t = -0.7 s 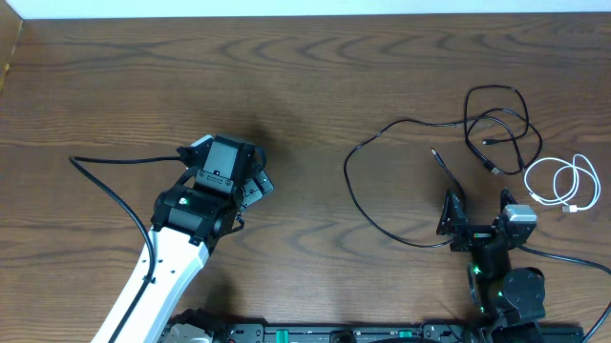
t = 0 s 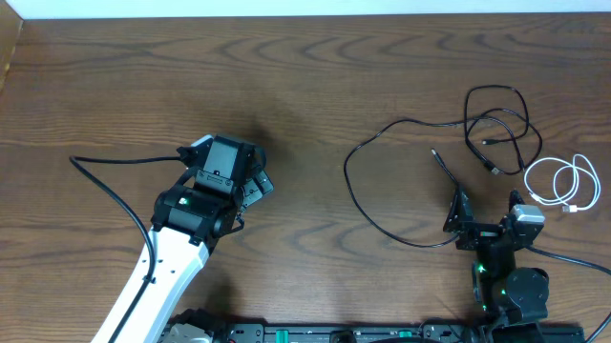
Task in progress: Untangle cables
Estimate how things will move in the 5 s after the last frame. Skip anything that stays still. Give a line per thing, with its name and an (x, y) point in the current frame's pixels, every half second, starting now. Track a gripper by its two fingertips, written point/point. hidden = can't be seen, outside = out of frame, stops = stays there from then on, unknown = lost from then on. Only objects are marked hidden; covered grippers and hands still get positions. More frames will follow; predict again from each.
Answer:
robot's left gripper: (213, 198)/(255, 173) (213, 198)/(255, 173) (213, 198)/(255, 173) (212, 199)/(254, 174) (169, 219)/(211, 190) (157, 258)/(196, 230) (150, 240)/(182, 215) (143, 194)/(171, 180) (158, 188)/(187, 177) (170, 179)/(217, 183) (193, 187)/(242, 190)

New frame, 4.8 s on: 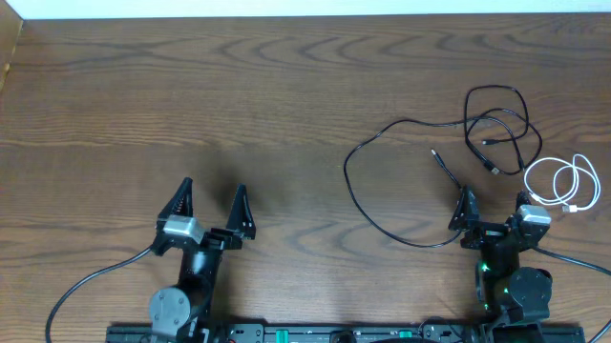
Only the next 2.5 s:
robot's left gripper: (191, 179)/(241, 186) (193, 193)/(241, 195) stops

